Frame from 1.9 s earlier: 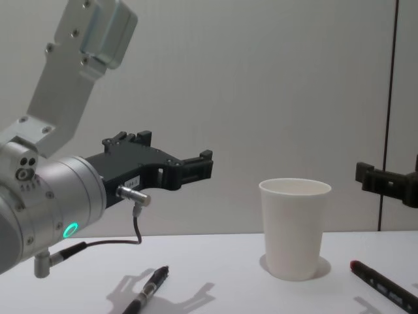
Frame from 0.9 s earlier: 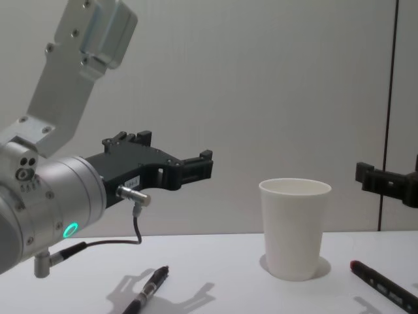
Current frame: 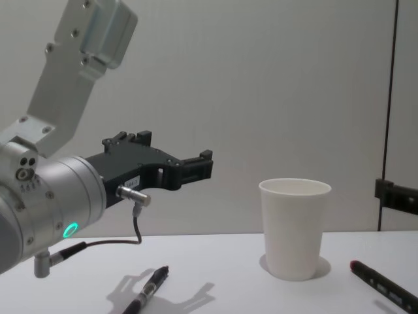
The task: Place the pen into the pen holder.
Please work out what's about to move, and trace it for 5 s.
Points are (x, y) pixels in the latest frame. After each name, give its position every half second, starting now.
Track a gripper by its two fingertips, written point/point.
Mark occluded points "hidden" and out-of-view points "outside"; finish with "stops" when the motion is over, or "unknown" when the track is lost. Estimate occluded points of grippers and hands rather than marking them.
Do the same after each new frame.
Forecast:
right gripper: (381, 187)/(417, 179) (394, 201)/(417, 193) (390, 218)/(417, 210) (384, 248)/(417, 239) (377, 272)/(417, 262) (369, 289)/(417, 276) (362, 290)/(417, 276) (359, 291)/(416, 277) (363, 289)/(412, 278) (367, 288)/(408, 279) (375, 289)/(409, 280)

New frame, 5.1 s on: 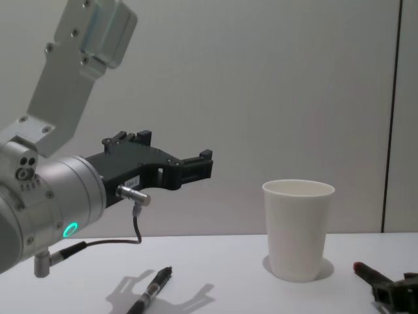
black marker with red end: (392, 290) (394, 290) (399, 291) (395, 271) (392, 251) (388, 232) (371, 180) (354, 128) (332, 118) (309, 119) (289, 131)
right gripper: (377, 290)/(410, 280) (382, 290)/(410, 281) (387, 291)/(408, 283) (383, 268)/(403, 261) (378, 246)/(397, 240) (374, 223)/(392, 218) (356, 170)/(374, 164) (339, 118)/(356, 110) (318, 107)/(335, 99) (296, 109)/(311, 101) (277, 121)/(292, 113)

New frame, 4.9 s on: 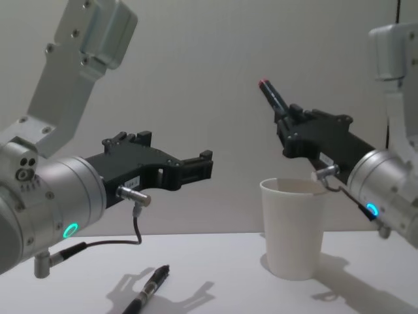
black marker with red end: (291, 128) (280, 143) (285, 192) (272, 209) stops
white paper cup: (295, 229) (295, 229) (289, 227) stops
left gripper: (146, 137)/(207, 157) (146, 137)/(207, 157) (146, 137)/(207, 157) (146, 137)/(207, 157) (146, 137)/(207, 157) (146, 137)/(207, 157) (146, 137)/(207, 157) (146, 137)/(207, 157) (146, 137)/(207, 157) (145, 139)/(206, 158) (142, 146)/(204, 164)
right gripper: (279, 118)/(294, 110) (268, 132)/(283, 125) (260, 139)/(286, 130) (250, 145)/(295, 129) (259, 141)/(310, 126) (280, 142)/(334, 130) (302, 148)/(358, 137) (328, 156)/(386, 146) (355, 166)/(414, 157) (362, 170)/(417, 162) (362, 170)/(417, 162)

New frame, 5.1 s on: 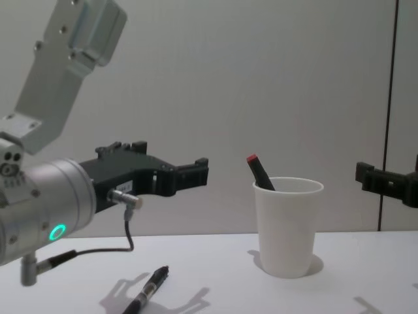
left gripper: (141, 147)/(203, 165) (120, 177)/(184, 193) (106, 218)/(174, 232) (104, 249)/(173, 263) (108, 267)/(178, 282) (104, 282)/(177, 295) (98, 289)/(172, 302) (98, 294)/(171, 307) (98, 297)/(170, 310) (99, 301)/(170, 313) (110, 303)/(158, 313)

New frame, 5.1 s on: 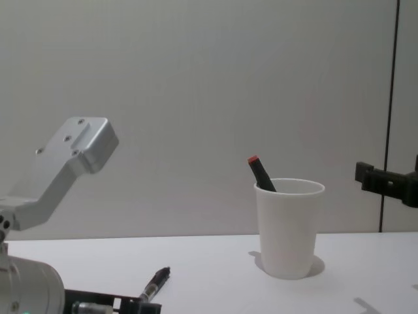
black and clear ballpoint pen: (143, 297) (143, 297) (149, 299) (153, 298) (151, 273) (149, 231) (165, 172) (199, 138) (224, 138) (240, 154) (254, 156)
left gripper: (112, 304)/(155, 313) (117, 304)/(153, 312) (132, 304)/(151, 309) (140, 302)/(149, 305) (140, 277)/(149, 280) (140, 237)/(148, 241) (156, 179)/(163, 182) (187, 144)/(195, 149) (213, 145)/(220, 150) (229, 162)/(235, 166) (243, 165)/(249, 169)

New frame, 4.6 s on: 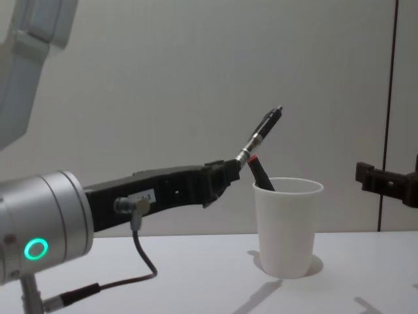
black and clear ballpoint pen: (243, 157) (256, 156) (269, 155) (279, 154) (282, 154) stops
left gripper: (232, 165)/(238, 169) (245, 165)/(251, 169) (258, 164)/(264, 169) (267, 163)/(273, 167) (270, 162)/(276, 167) stops
right gripper: (362, 170)/(417, 162) (362, 170)/(417, 162) (362, 170)/(417, 162) (362, 169)/(417, 161) (359, 161)/(417, 156) (363, 140)/(417, 152) (363, 112)/(411, 147) (346, 97)/(390, 147) (321, 94)/(363, 153) (300, 101)/(343, 161) (284, 101)/(327, 160)

